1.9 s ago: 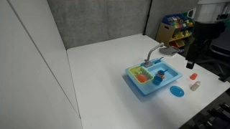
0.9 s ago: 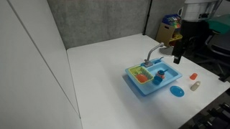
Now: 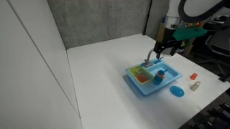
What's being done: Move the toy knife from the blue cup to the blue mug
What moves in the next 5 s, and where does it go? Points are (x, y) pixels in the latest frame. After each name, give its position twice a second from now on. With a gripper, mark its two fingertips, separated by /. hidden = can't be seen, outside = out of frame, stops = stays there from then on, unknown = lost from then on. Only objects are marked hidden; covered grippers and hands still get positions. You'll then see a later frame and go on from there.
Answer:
gripper: (172, 55)/(159, 58) (171, 58)/(158, 59) (176, 62)/(163, 62) (179, 65)/(166, 65) (178, 66)/(166, 66) (177, 68)/(165, 67) (175, 70)/(163, 68) (174, 70)/(162, 68) (172, 71)/(161, 69) (170, 72)/(159, 69) (170, 72)/(159, 69)

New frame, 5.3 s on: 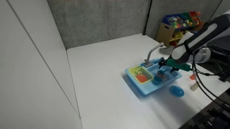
blue toy knife: (164, 72) (164, 72) (164, 71) (163, 71) (162, 69) (163, 68) (165, 65) (167, 63) (167, 64) (165, 69) (164, 72)
gripper: (170, 72)/(159, 68) (168, 72)/(159, 68) (166, 72)/(160, 69) (163, 71)/(163, 70) (163, 68)/(162, 68) (164, 66)/(164, 66) (166, 63)/(166, 63) (168, 60)/(168, 60) (169, 59)/(169, 59) (166, 65)/(165, 65) (165, 69)/(164, 69)

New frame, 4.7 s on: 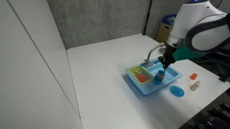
blue toy knife: (165, 71) (163, 73) (160, 74) (158, 74) (157, 75) (156, 76) (155, 76) stops
gripper: (165, 68)/(165, 68) (163, 69)/(163, 69) (161, 70)/(160, 70) (159, 72)/(159, 72) (159, 74)/(159, 74) (159, 75)/(158, 75) (162, 74)/(154, 75) (167, 71)/(155, 74) (175, 67)/(162, 69) (182, 55)/(168, 57) (191, 43)/(177, 46)

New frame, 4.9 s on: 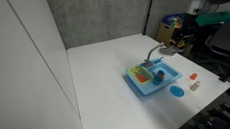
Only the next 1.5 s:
gripper: (190, 45)/(175, 47) (203, 32)/(188, 35) (219, 20)/(202, 24) outside/(224, 7)

